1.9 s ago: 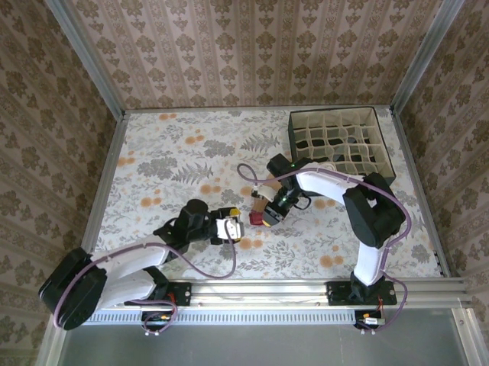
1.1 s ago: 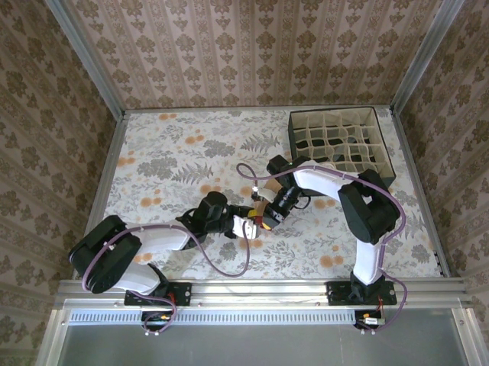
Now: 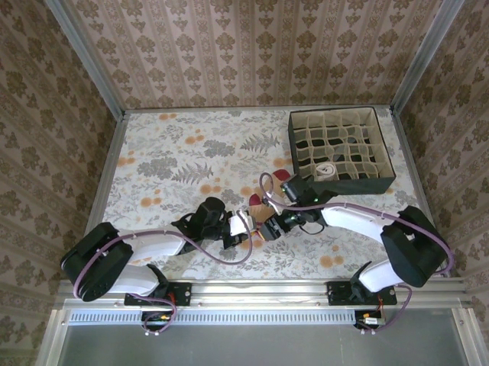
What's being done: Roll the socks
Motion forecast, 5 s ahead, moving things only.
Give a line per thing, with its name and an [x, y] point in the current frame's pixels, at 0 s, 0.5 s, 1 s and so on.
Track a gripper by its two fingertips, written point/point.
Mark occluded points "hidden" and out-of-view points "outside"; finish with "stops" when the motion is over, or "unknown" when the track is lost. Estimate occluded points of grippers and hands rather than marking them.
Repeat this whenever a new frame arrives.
robot's left gripper: [253, 231]/[253, 231] [248, 232]/[248, 232] [248, 231]/[248, 231] [247, 231]/[247, 231] [241, 221]/[244, 225] [245, 230]/[246, 238] [256, 228]/[254, 236] [254, 230]/[251, 238] [256, 231]/[256, 231] [255, 239]/[255, 239] [257, 241]/[257, 241]
robot's right gripper: [261, 234]/[270, 226] [255, 234]/[264, 227] [251, 238]/[260, 230] [259, 232]/[260, 232] [258, 231]/[259, 231] [261, 231]/[262, 231] [264, 232]/[264, 232] [264, 232]/[265, 232] [264, 232]/[270, 232] [276, 227]/[285, 226] [279, 231]/[286, 225]

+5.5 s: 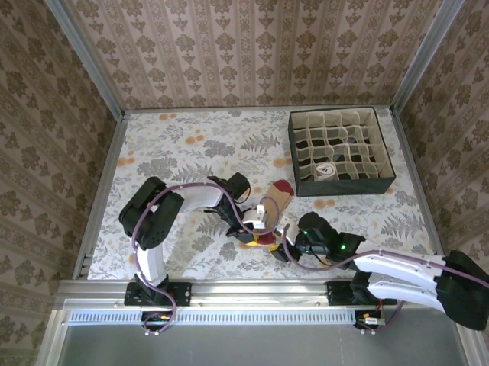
robot's left gripper: [256, 243]/[256, 243] [254, 243]/[254, 243] [252, 241]/[252, 242] [253, 241]/[253, 241] [253, 240]/[253, 240] [251, 233]/[250, 237] [246, 214]/[246, 224] [252, 217]/[253, 230] [254, 218]/[254, 222] stops
robot's right gripper: [270, 248]/[276, 235] [261, 245]/[265, 231] [254, 245]/[259, 232] [258, 249]/[263, 236] [260, 245]/[264, 236] [267, 236]/[267, 236] [266, 231]/[267, 231] [263, 229]/[263, 229] [261, 230]/[267, 229] [269, 226]/[280, 224] [263, 223]/[272, 221]

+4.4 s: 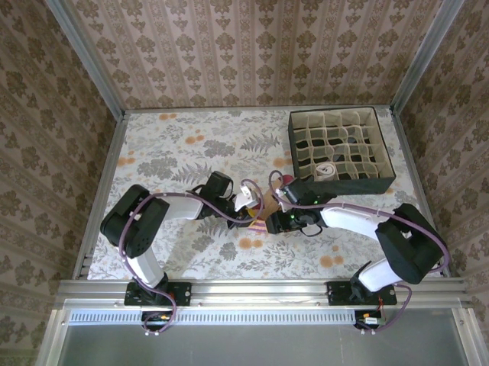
robot's left gripper: [254, 218]/[255, 221] [255, 217]/[256, 219] [251, 215]/[253, 220] [253, 219]/[252, 229] [254, 218]/[253, 229] [257, 221]/[257, 221] [257, 232]/[257, 232] [255, 233]/[255, 234] [254, 230]/[254, 230] [253, 229]/[253, 230] [248, 221]/[249, 229]
robot's right gripper: [268, 228]/[279, 226] [262, 223]/[272, 221] [266, 222]/[269, 222] [267, 222]/[269, 222] [267, 222]/[269, 222] [266, 223]/[273, 223] [274, 219]/[283, 218] [262, 225]/[269, 224] [260, 232]/[268, 230] [265, 231]/[265, 231] [266, 228]/[266, 228]

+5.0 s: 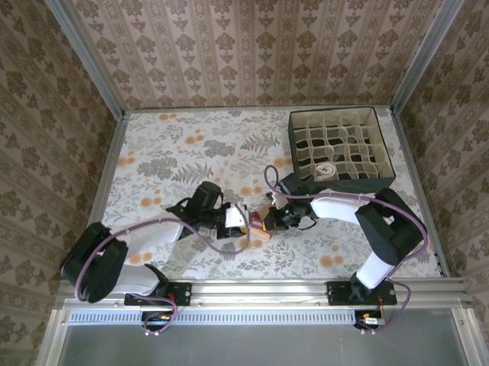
tan socks with red toes: [271, 211] [270, 213] [270, 213] [271, 213] [269, 216] [270, 221] stops
robot's left gripper: [249, 221]/[249, 229] [256, 225]/[254, 233] [256, 224]/[253, 233] [255, 225]/[255, 226] [253, 231]/[253, 231] [254, 233]/[254, 233] [257, 235]/[257, 235] [259, 235]/[259, 236] [251, 221]/[253, 234] [257, 221]/[258, 236] [258, 235]/[258, 235]
robot's right gripper: [266, 228]/[266, 228] [264, 228]/[264, 228] [263, 228]/[264, 228] [264, 224]/[271, 225] [275, 219]/[282, 218] [275, 230]/[283, 227] [267, 236]/[276, 232] [268, 234]/[270, 234] [269, 234]/[270, 234] [269, 234]/[269, 234] [268, 233]/[274, 232]

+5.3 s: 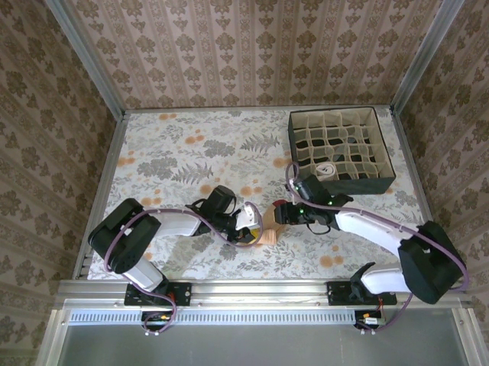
robot's left gripper: [258, 236]/[258, 237] [256, 243]/[256, 244] [259, 244]/[259, 244] [257, 240]/[257, 241] [259, 238]/[259, 239] [259, 236]/[259, 237] [249, 222]/[250, 233] [255, 231]/[253, 243] [258, 230]/[255, 241] [263, 231]/[262, 232] [262, 235]/[261, 237]
robot's right gripper: [275, 217]/[285, 216] [269, 214]/[274, 214] [265, 214]/[269, 214] [265, 213]/[275, 211] [268, 234]/[277, 230] [267, 233]/[269, 233] [266, 231]/[267, 231] [266, 231]/[267, 230] [266, 231]/[266, 231] [271, 226]/[278, 226] [277, 221]/[279, 221]

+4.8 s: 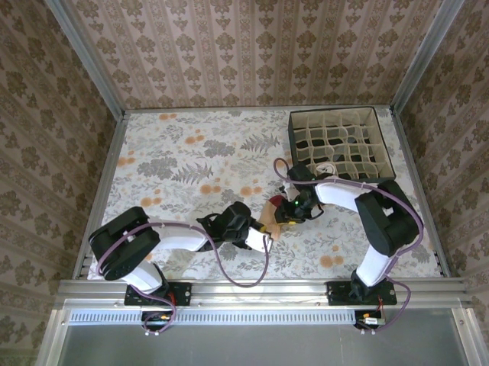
robot's left gripper: [263, 232]/[262, 233] [260, 239]/[260, 241] [263, 237]/[263, 238] [266, 236]/[266, 237] [266, 234]/[266, 236] [264, 233]/[264, 235] [257, 226]/[258, 233] [255, 231]/[254, 241] [259, 232]/[257, 242] [263, 232]/[263, 232] [262, 233]/[262, 234]
robot's right gripper: [277, 223]/[284, 223] [271, 221]/[272, 221] [270, 221]/[271, 221] [274, 216]/[281, 215] [272, 229]/[280, 227] [270, 229]/[273, 229] [267, 228]/[268, 228] [266, 227]/[267, 227] [266, 227]/[267, 227] [268, 225]/[269, 225] [272, 221]/[279, 220]

